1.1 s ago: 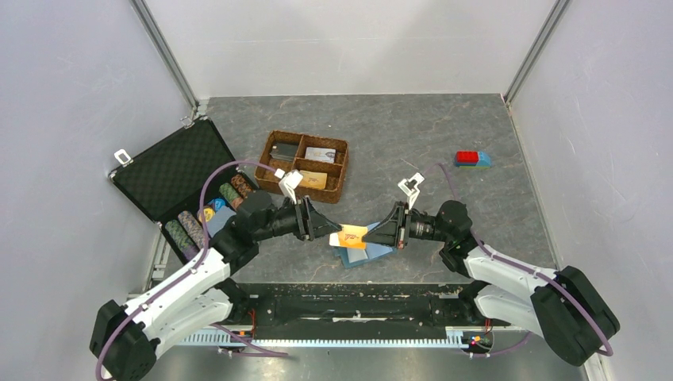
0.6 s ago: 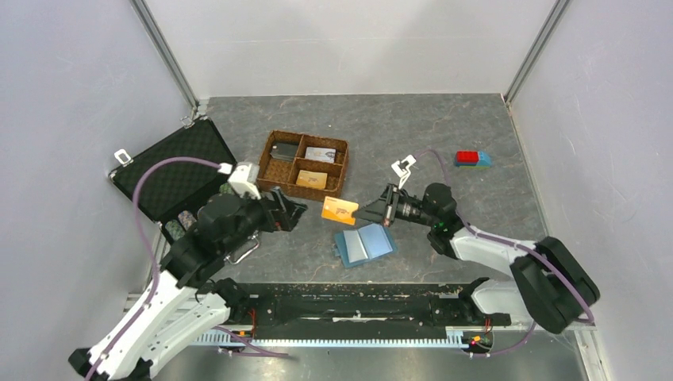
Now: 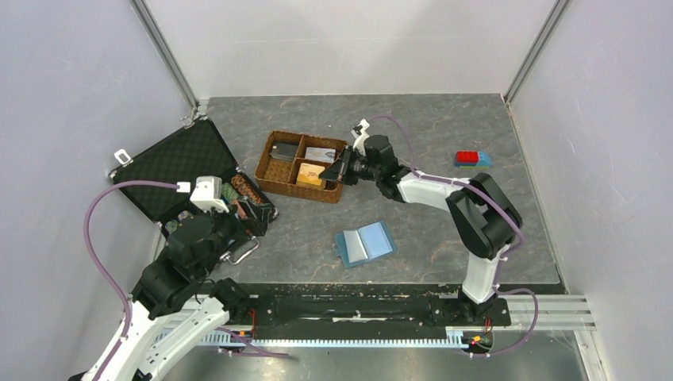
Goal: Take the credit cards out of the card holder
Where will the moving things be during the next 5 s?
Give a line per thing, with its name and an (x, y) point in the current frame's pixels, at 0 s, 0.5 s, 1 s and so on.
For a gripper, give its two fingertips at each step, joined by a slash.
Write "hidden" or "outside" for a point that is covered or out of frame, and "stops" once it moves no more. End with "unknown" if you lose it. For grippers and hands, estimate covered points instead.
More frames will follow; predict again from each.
robot's right gripper: (321, 176)/(321, 176) (317, 173)/(317, 173) (315, 175)/(315, 175) (314, 173)/(315, 173) (313, 171)/(316, 172) (315, 171)/(317, 172) (317, 172)/(319, 173) (316, 171)/(320, 173) (319, 171)/(327, 174) (322, 172)/(331, 175) (324, 167)/(335, 169)

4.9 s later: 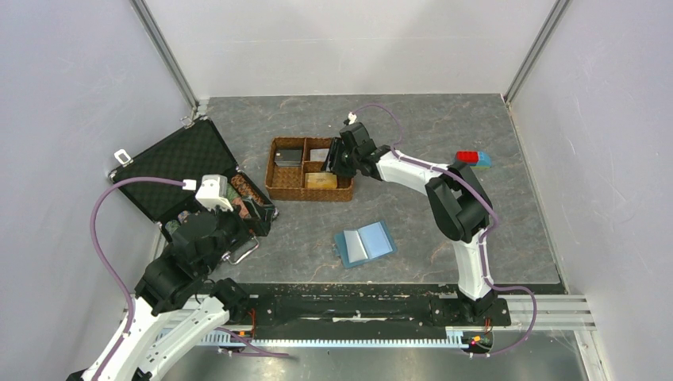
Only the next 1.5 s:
robot's left gripper: (242, 205)/(272, 205) (243, 206)/(272, 205) (252, 205)/(281, 206) (263, 199)/(289, 202)
robot's right gripper: (324, 168)/(335, 171) (320, 160)/(331, 161) (358, 167)/(387, 160) (399, 186)/(430, 182)

